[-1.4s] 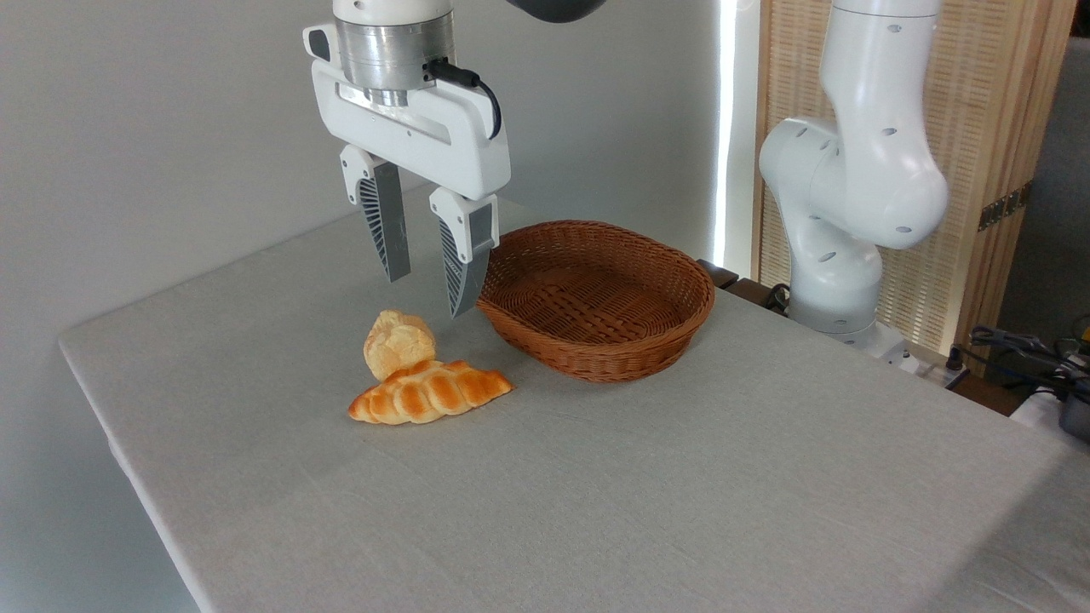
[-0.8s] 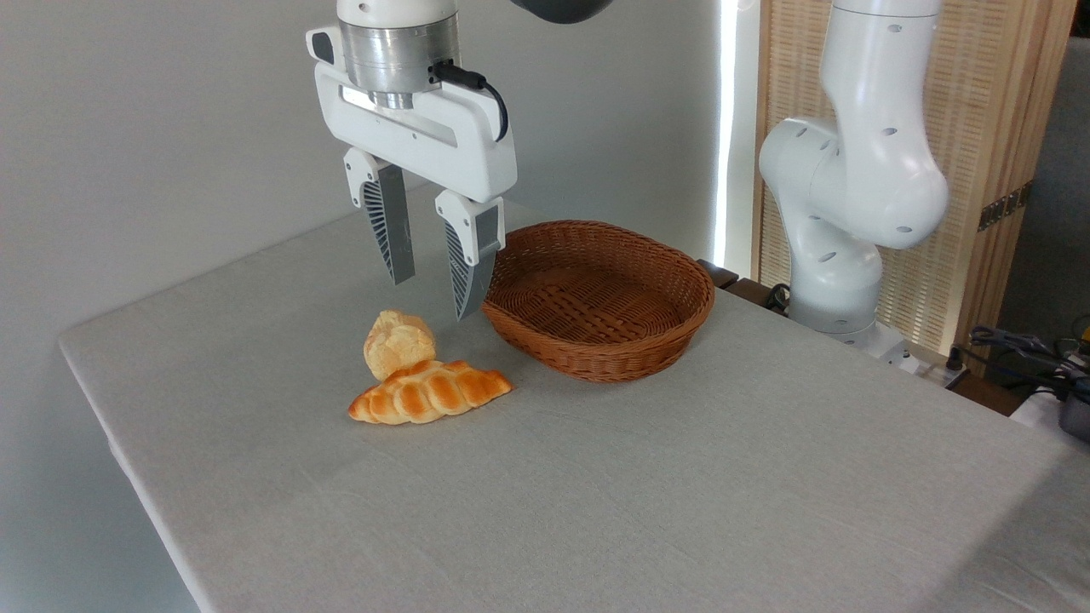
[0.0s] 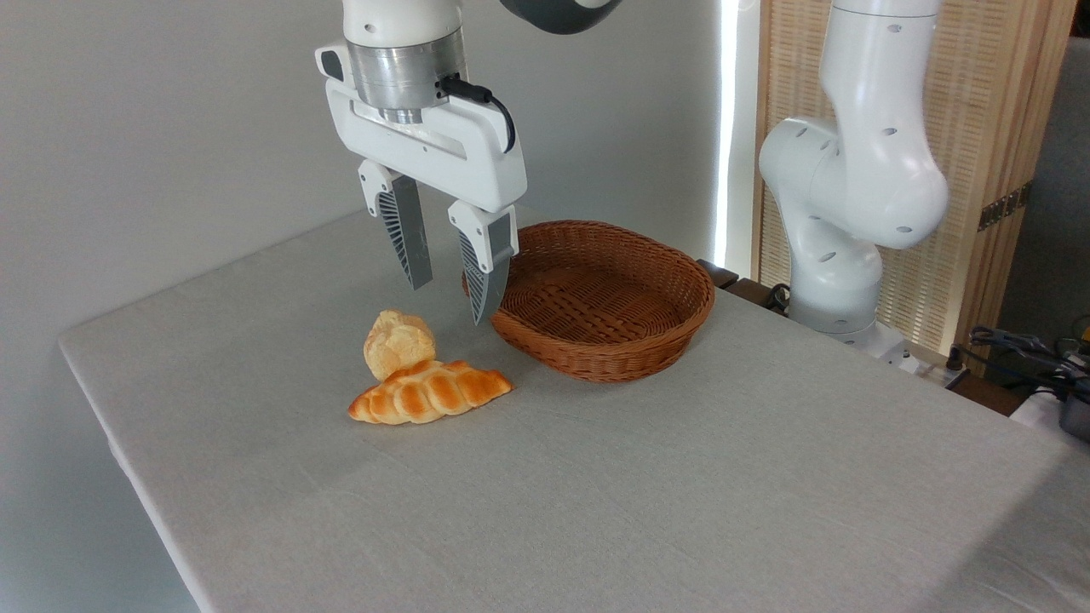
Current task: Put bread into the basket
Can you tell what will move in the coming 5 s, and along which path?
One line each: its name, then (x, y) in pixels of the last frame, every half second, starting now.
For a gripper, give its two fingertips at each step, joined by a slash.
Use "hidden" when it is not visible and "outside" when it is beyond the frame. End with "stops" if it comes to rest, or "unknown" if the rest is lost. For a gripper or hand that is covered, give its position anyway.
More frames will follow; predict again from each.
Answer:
round golden bread roll: (399, 347) (399, 347) (399, 347) (399, 347) (399, 347) (399, 347) (399, 347) (400, 347) (429, 309) (458, 271) (500, 249)
robot gripper: (422, 286)/(484, 322) (425, 288)/(486, 324) (418, 286)/(473, 321) (399, 295)/(427, 336) (394, 309)/(412, 351) (393, 324)/(409, 366) (393, 325)/(407, 366) (397, 334)/(405, 356) (422, 297)/(437, 316) (448, 260)/(470, 276) (486, 235)/(512, 249)

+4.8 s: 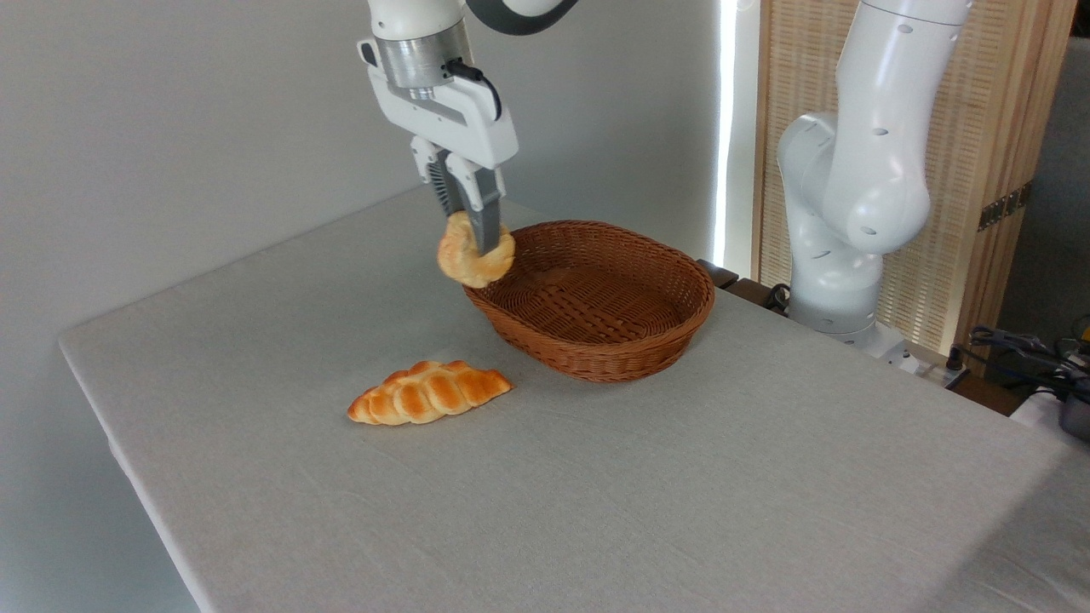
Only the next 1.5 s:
round golden bread roll: (475, 249) (520, 259) (583, 304) (595, 318)
robot gripper: (463, 238)/(489, 252) (502, 239)/(530, 254) (478, 237)/(520, 262) (417, 284)/(478, 321)

